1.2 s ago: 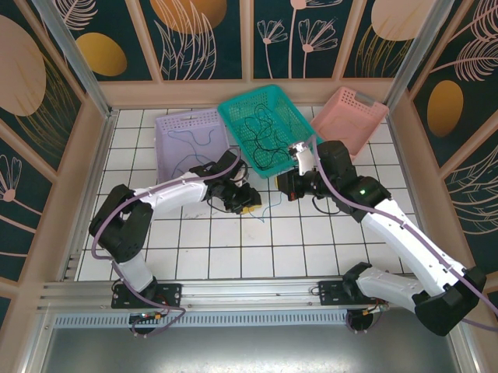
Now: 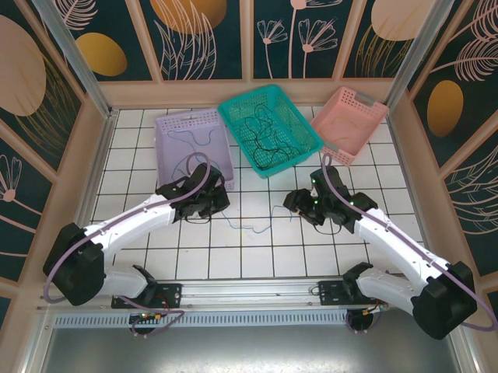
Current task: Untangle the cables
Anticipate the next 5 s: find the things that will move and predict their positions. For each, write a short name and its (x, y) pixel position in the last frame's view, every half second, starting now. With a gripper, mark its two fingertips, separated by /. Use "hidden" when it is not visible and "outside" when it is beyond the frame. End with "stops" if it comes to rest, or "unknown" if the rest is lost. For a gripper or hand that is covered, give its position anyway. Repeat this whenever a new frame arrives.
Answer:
thin blue cable: (258, 227) (258, 227) (258, 227) (257, 226) (235, 194) (217, 166) (211, 154) (204, 144) (196, 144) (197, 153) (197, 153)
robot's left gripper: (225, 202)/(225, 202) (223, 204)/(223, 204) (223, 204)/(223, 204) (223, 203)/(223, 203) (208, 151)/(208, 151) (186, 87)/(186, 87) (172, 83)/(172, 83) (175, 91)/(175, 91) (177, 112)/(188, 103) (151, 113)/(172, 95) (110, 185)/(135, 167)
robot's right gripper: (287, 204)/(298, 212) (294, 206)/(304, 212) (288, 204)/(295, 212) (292, 203)/(293, 204) (281, 197)/(281, 197) (252, 239)/(252, 239) (246, 235)/(246, 235) (212, 160)/(213, 160) (201, 169)/(209, 167) (231, 134)/(257, 136) (356, 164)/(383, 179)

